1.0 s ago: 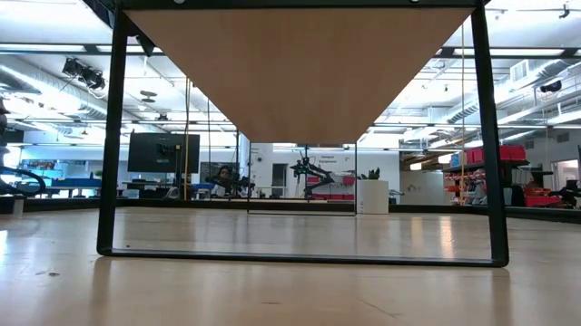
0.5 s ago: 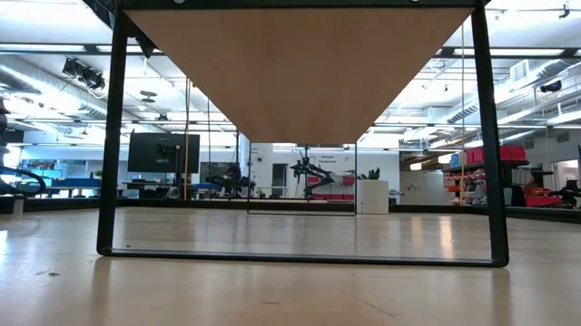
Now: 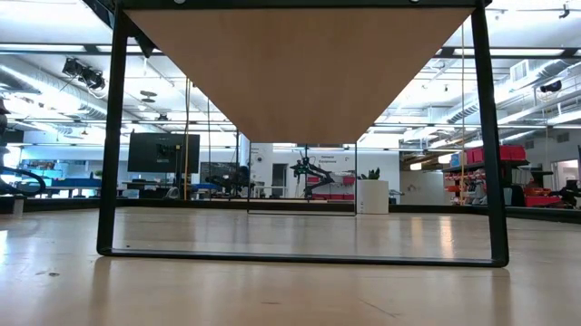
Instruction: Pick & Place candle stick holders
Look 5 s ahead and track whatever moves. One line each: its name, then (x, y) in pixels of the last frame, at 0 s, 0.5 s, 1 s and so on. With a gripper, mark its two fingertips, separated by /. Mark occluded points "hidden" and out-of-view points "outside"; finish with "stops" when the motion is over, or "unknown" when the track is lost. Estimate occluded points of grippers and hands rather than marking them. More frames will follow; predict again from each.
robot's left gripper: (264, 80)/(265, 71) (248, 77)/(248, 68) (208, 67)/(205, 52) (194, 80)/(193, 68) (181, 90)/(177, 80) (175, 93)/(169, 84) (174, 98)/(168, 89) (171, 108)/(162, 101) (167, 121)/(159, 114) (166, 100)/(157, 90) (158, 63)/(149, 49)
robot's right gripper: outside outside outside outside/(393, 5) (409, 2)/(406, 12) (432, 24)/(427, 34) (447, 51)/(441, 61) (450, 71)/(445, 81) (451, 89)/(446, 99) stops

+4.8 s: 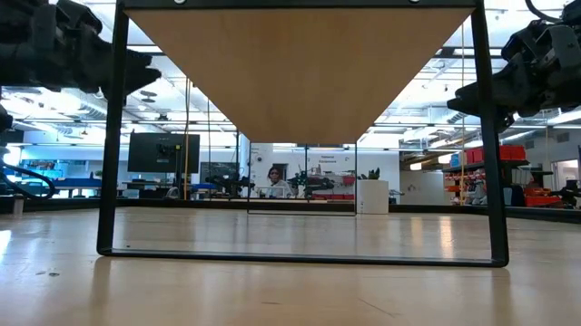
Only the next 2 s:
robot's left gripper: (162, 75)/(153, 63) (156, 56)/(146, 41) stops

